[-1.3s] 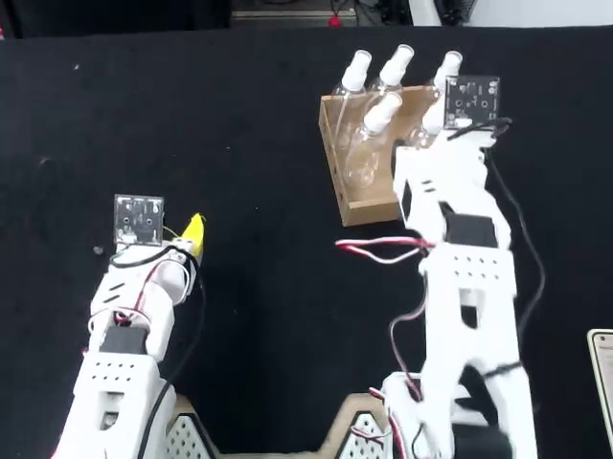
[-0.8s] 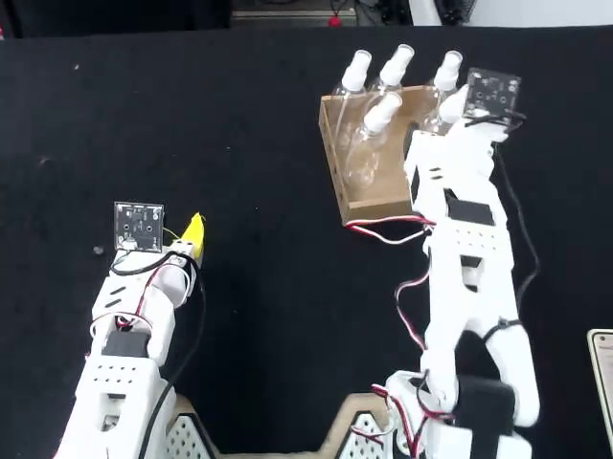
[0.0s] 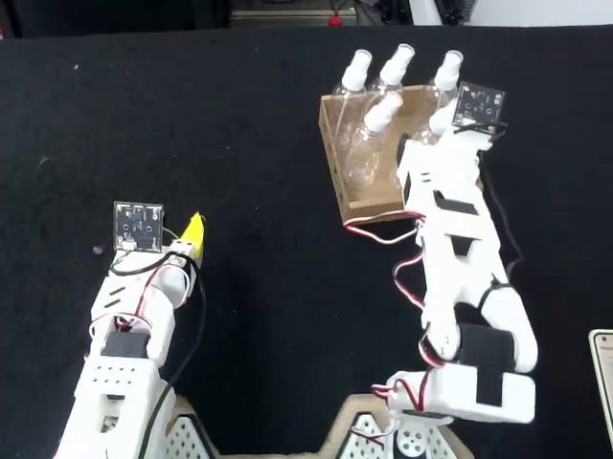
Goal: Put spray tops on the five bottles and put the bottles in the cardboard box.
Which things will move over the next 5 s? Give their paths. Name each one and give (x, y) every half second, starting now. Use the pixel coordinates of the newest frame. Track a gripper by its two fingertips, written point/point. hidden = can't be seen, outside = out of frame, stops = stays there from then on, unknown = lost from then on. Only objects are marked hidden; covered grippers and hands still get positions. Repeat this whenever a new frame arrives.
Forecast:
clear spray bottle: (428, 142) (425, 143) (420, 144) (417, 146) (412, 148) (417, 147) (420, 147) (425, 147) stops
left gripper: (198, 212)/(153, 216) (198, 212)/(153, 216) (198, 212)/(153, 216) (198, 212)/(153, 216) (198, 212)/(153, 216) (198, 212)/(153, 216) (198, 212)/(153, 216) (198, 212)/(153, 216) (198, 212)/(153, 216) (198, 212)/(153, 216) (177, 213)/(153, 216)
right gripper: (404, 135)/(438, 142) (403, 134)/(436, 141) (400, 135)/(434, 139) (398, 134)/(431, 137) (392, 138)/(427, 140) (396, 138)/(432, 140) (397, 138)/(436, 140) (401, 143)/(441, 143) (402, 146)/(442, 147) (405, 146)/(444, 149) (405, 175)/(444, 176)

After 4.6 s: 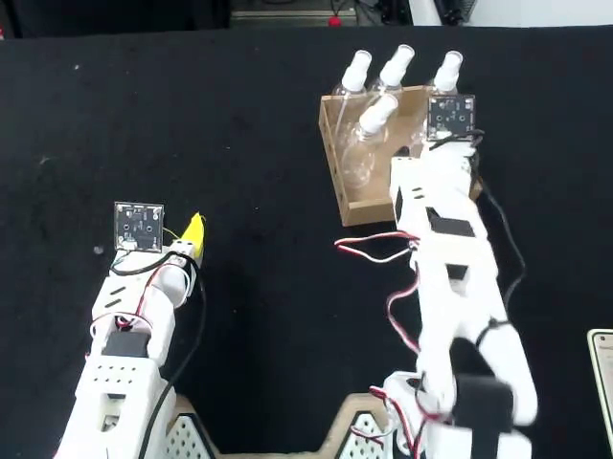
left gripper: (198, 212)/(153, 216) (171, 213)/(153, 216) (170, 228)/(156, 229) (165, 223)/(153, 225) (161, 260)/(151, 260) (159, 290)/(150, 290) stops
right gripper: (405, 146)/(444, 149) (405, 182)/(443, 183) (385, 243)/(421, 241) (380, 267)/(416, 262) (388, 284)/(415, 280) (393, 290)/(414, 286) stops

